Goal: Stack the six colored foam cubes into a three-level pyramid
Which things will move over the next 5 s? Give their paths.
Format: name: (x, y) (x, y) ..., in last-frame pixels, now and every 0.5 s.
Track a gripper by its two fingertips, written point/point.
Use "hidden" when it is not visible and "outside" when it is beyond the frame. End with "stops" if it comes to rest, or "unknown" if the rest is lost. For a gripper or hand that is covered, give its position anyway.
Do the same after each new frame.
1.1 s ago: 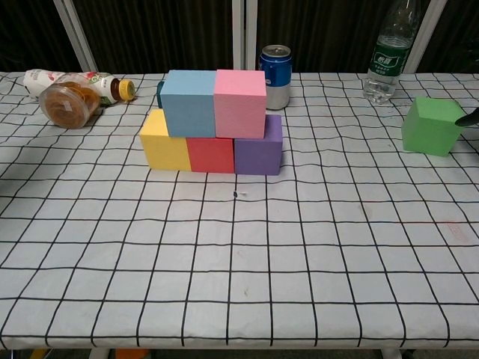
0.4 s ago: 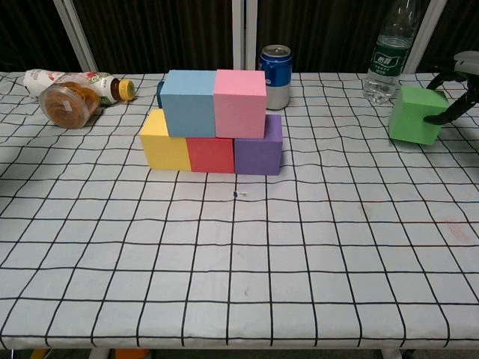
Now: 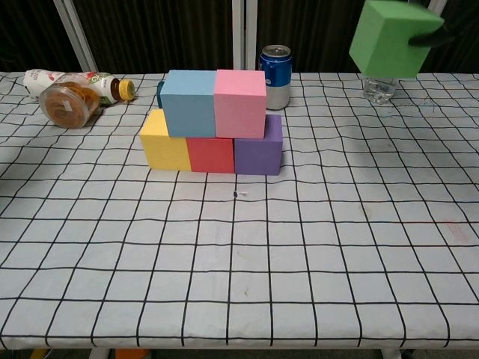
green foam cube: (394, 39) (278, 13) (230, 34) (214, 45) (213, 45) (207, 49) (207, 55) (207, 54) (205, 54) (202, 52) (200, 53)
black robot gripper: (409, 41)/(406, 13) (296, 3)/(293, 0) (240, 37)/(241, 9) (220, 49)/(223, 22) (216, 49)/(221, 23) (211, 52)/(216, 26) (210, 57)/(215, 31) (213, 57)/(213, 30) (208, 54)/(210, 29) (204, 53)/(208, 27) (205, 50)/(213, 23)

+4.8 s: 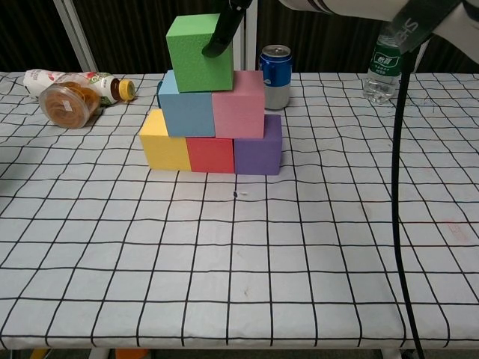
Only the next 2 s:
black robot gripper: (203, 52)/(207, 27) (209, 47)/(222, 16) (215, 43)/(234, 7) outside outside

